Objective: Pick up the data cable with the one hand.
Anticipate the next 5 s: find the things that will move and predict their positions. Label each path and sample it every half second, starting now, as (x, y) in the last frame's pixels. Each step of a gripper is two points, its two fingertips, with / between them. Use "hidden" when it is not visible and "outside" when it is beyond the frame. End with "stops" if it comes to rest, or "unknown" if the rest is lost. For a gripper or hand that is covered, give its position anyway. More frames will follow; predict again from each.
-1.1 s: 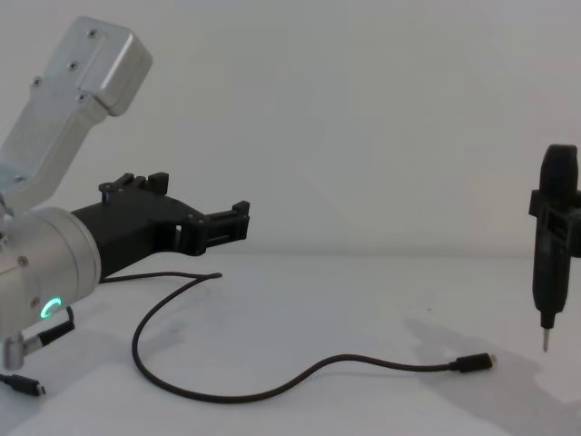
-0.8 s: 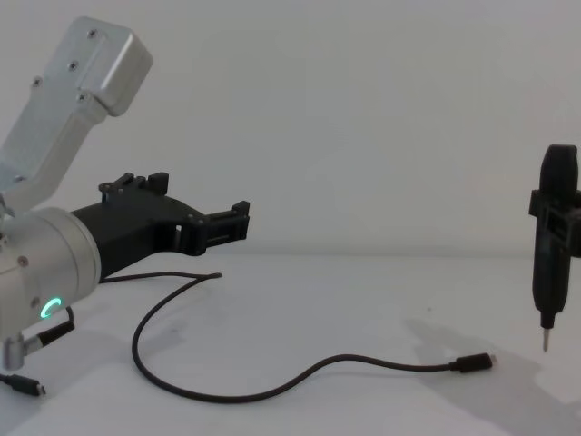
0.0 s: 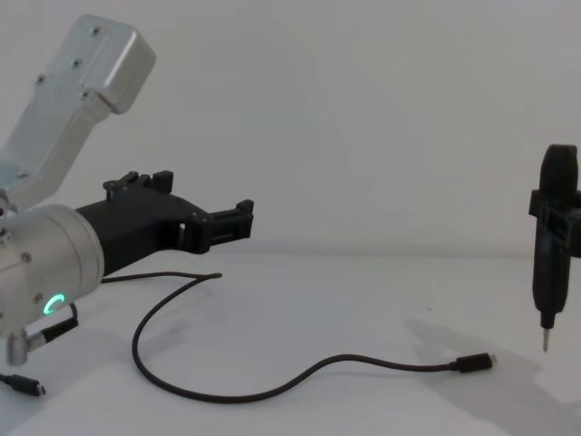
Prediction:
left gripper: (247, 213)/(165, 182) (284, 215)/(209, 181) (329, 232)/(261, 193) (339, 266)/(282, 224) (348, 301)/(302, 256) (355, 327)/(310, 281) (360, 351)/(315, 305) (365, 371)/(320, 325) (363, 374)/(323, 332) (355, 366)/(332, 341) (346, 359)/(335, 346)

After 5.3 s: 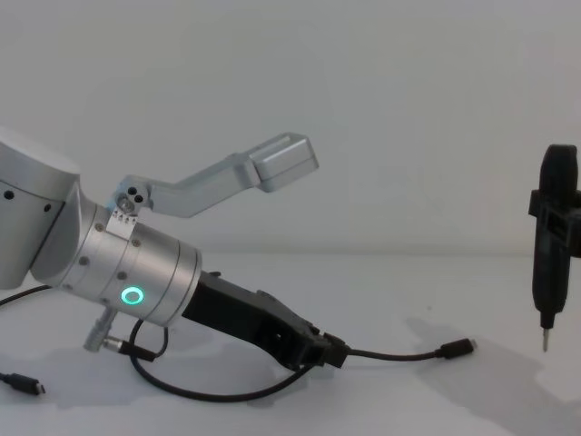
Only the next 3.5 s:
black data cable: (212, 343) (219, 335) (225, 327) (231, 320) stops
black voltage tester pen: (554, 236) (550, 203) (547, 170) (544, 146) (543, 158) (543, 168) (542, 173) (542, 177)
left gripper: (340, 355)/(337, 349) (349, 338)/(346, 332) (359, 321)/(355, 314) (366, 308)/(362, 300) stops
right gripper: (547, 215)/(537, 203) (545, 180)/(535, 169) (542, 145)/(532, 135) (540, 119)/(530, 111) (540, 132)/(530, 123) (539, 143)/(529, 134) (539, 148)/(529, 139) (538, 153)/(528, 143)

